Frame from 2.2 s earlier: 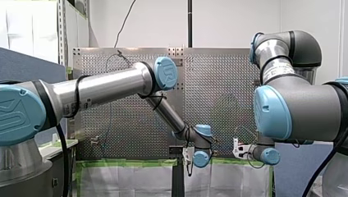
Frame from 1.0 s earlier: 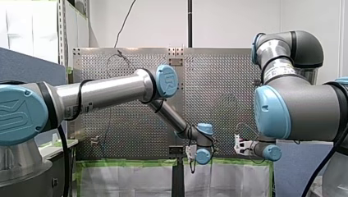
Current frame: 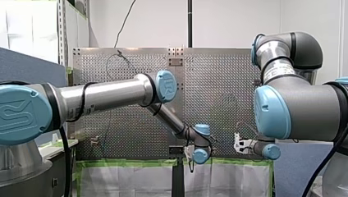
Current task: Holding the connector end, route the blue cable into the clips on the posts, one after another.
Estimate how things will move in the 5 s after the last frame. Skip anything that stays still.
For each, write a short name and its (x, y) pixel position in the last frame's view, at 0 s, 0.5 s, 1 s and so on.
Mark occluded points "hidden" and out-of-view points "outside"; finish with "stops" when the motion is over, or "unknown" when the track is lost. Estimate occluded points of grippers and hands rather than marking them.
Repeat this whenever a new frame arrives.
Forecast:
robot's left gripper: (209, 145) (209, 139) (204, 137) (203, 134) (204, 137) (205, 141) (207, 140) (207, 145) (213, 143) stops
robot's right gripper: (240, 143) (240, 143) (239, 137) stops

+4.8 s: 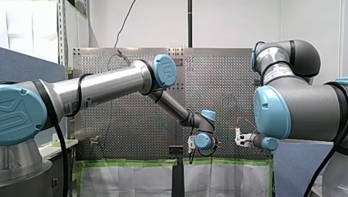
robot's left gripper: (215, 143) (216, 143) (214, 143) (216, 140) (218, 127) (215, 114) (209, 102) (199, 91) (195, 79) (192, 87) (184, 102)

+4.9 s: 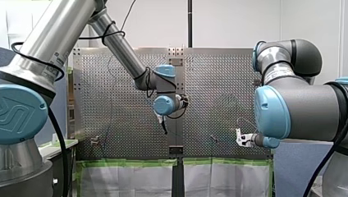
blue cable: (153, 110) (154, 110) (154, 110) (157, 107) (159, 104) stops
robot's left gripper: (186, 100) (172, 100) (161, 107) (152, 121) (148, 122) stops
robot's right gripper: (241, 139) (241, 138) (243, 138) (246, 131) (246, 112) (242, 103) stops

